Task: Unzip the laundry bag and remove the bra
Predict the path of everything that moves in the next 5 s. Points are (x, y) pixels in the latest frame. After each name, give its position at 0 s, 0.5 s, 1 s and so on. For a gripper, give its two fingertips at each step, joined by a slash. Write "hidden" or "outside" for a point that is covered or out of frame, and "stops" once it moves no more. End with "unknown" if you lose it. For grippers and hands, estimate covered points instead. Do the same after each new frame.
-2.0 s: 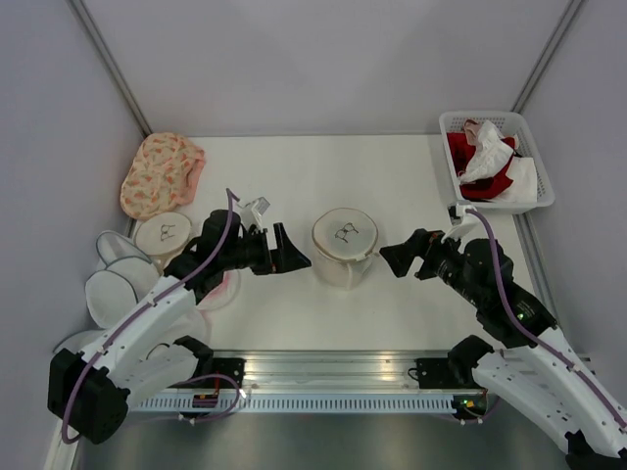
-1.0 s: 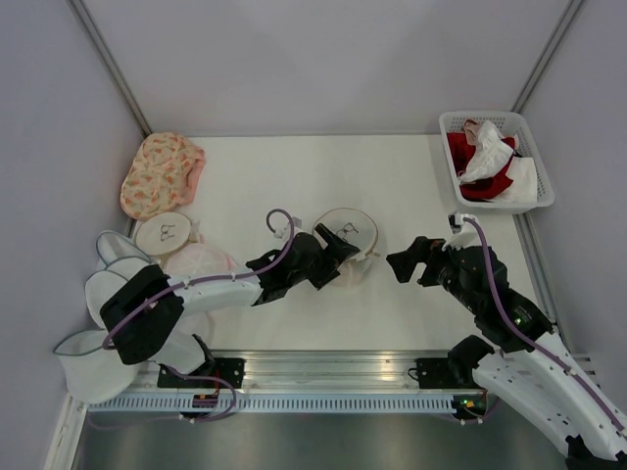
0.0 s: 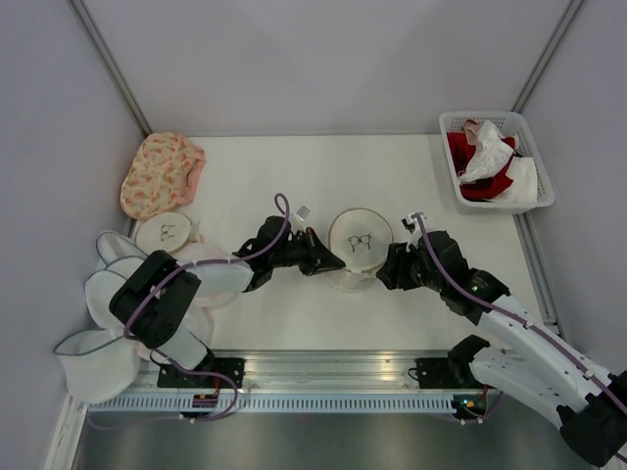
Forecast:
white mesh laundry bag: (359, 249) (352, 253) (347, 257) (344, 257) (345, 258) (358, 249) (354, 253) (349, 256) (350, 250) (359, 243) (361, 247)
robot's left gripper: (344, 264)/(344, 264) (342, 262)/(342, 262) (340, 264)/(340, 264) (339, 266)/(339, 266) (325, 270)/(325, 270) (327, 242)/(344, 236) (332, 269)/(349, 260) (341, 264)/(341, 264) (332, 258)/(332, 258) (330, 226)/(347, 219) (336, 261)/(357, 254)
robot's right gripper: (377, 274)/(393, 270) (362, 281)/(375, 276) (363, 279)/(374, 274) (366, 276)/(366, 276) (385, 271)/(385, 271) (383, 269)/(383, 269) (356, 276)/(356, 276) (348, 282)/(348, 282) (379, 281)/(379, 281) (384, 269)/(384, 269) (353, 277)/(353, 277)

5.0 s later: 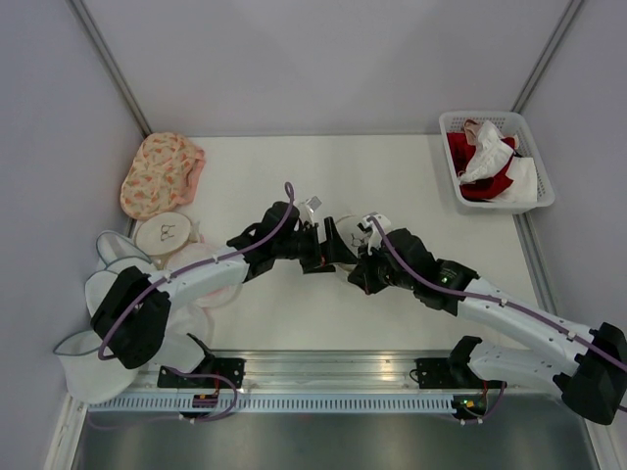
white mesh laundry bag: (361, 248) (358, 250) (357, 250) (356, 241) (351, 252) (351, 256) (350, 257) (360, 259) stops
robot's left gripper: (335, 267)/(356, 259) (346, 265)/(346, 264) (343, 259)/(343, 259) (338, 230)/(359, 224) (311, 263)/(333, 253) (332, 272)/(340, 268) (336, 267)/(336, 267) (330, 269)/(347, 261) (315, 269)/(337, 260) (313, 271)/(326, 264) (343, 258)/(346, 255)
robot's right gripper: (350, 277)/(350, 277) (351, 281)/(351, 281) (389, 277)/(389, 277) (383, 266)/(383, 266) (341, 288)/(341, 288) (337, 288)/(337, 288) (366, 285)/(366, 285) (397, 275)/(397, 275) stops

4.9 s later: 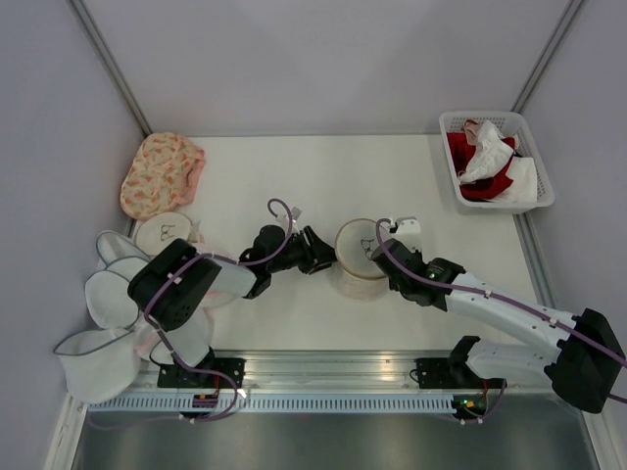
white mesh laundry bag: (361, 259) (354, 257) (353, 258) (355, 261) (365, 266) (370, 271) (369, 277) (367, 279) (370, 276) (344, 262) (342, 259)
black bra: hidden hidden hidden hidden (354, 256) (354, 266) (356, 269) (356, 271) (357, 269) (360, 253) (376, 217)
pink bra: hidden hidden hidden hidden (352, 280) (356, 287) (354, 293) (353, 295) (354, 293) (345, 283) (337, 275)
robot's left gripper: (338, 261)/(344, 255) (345, 255)/(345, 255) (342, 253)/(342, 253) (340, 256)/(340, 256) (333, 270)/(333, 270) (335, 280)/(335, 280) (334, 282)/(334, 282) (333, 283)/(333, 283) (334, 282)/(334, 282) (327, 297)/(327, 297) (328, 297)/(328, 297)
robot's right gripper: (400, 273)/(400, 273) (393, 273)/(417, 272) (354, 255)/(377, 249) (360, 248)/(385, 243) (409, 235)/(438, 236) (354, 259)/(371, 255) (341, 261)/(363, 260) (344, 260)/(344, 260) (362, 261)/(362, 261) (377, 226)/(377, 226) (383, 210)/(383, 210)

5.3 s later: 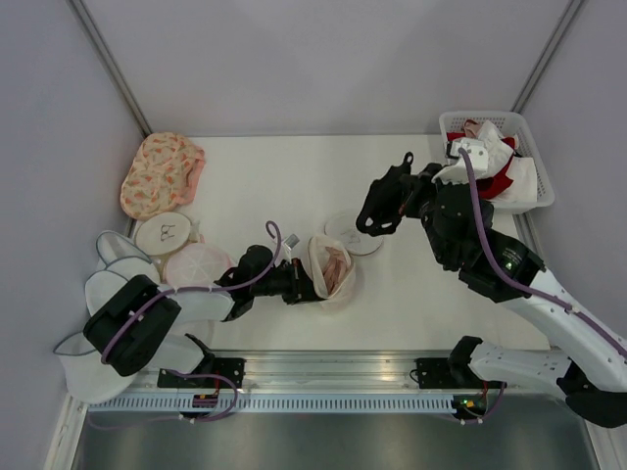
white mesh laundry bag: (344, 258) (346, 262) (347, 265) (348, 267) (348, 268) (347, 268) (346, 270) (348, 273) (350, 277) stops
black bra: (385, 199) (445, 143) (474, 138) (480, 141) (476, 134) stops
pink bra: (334, 271) (335, 271) (335, 273) (335, 274) (335, 275) (334, 276) (332, 281) (331, 286) (330, 281) (341, 236) (406, 150)
robot's right gripper: (407, 175)/(407, 175) (483, 106)/(483, 106) (521, 114)/(521, 114) (484, 139)/(493, 145) (485, 89)/(516, 111) (331, 262)/(360, 256) (323, 282)/(345, 277) (329, 302)/(343, 298) (336, 295)/(336, 295) (345, 257)/(345, 257) (425, 146)/(425, 146)

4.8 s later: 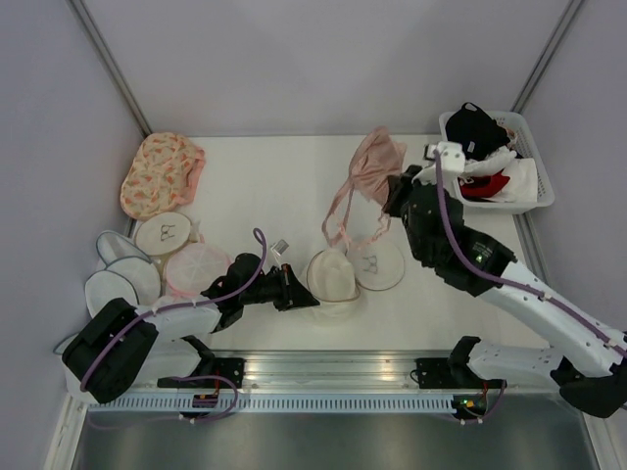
white mesh laundry bag: (352, 278) (352, 278) (352, 278) (352, 278) (352, 278) (353, 277) (353, 277) (352, 277) (357, 272) (367, 265) (364, 271)
pink bra: (370, 176) (476, 103) (503, 131) (514, 144) stops
robot's left gripper: (319, 301)/(319, 301) (319, 301)/(319, 301) (320, 299)/(320, 299) (320, 299)/(320, 299) (320, 297)/(320, 297) (319, 296)/(319, 296) (319, 295)/(319, 295) (320, 294)/(320, 294) (326, 288)/(326, 288) (352, 257)/(352, 257) (332, 264)/(346, 255)
robot's right gripper: (394, 177)/(394, 177) (499, 99)/(499, 99) (522, 130)/(522, 130) (486, 119)/(515, 136) (408, 218)/(443, 226) (391, 277)/(415, 286) (390, 284)/(401, 291) (392, 276)/(392, 276) (407, 259)/(407, 259) (392, 249)/(392, 249) (359, 274)/(359, 274)

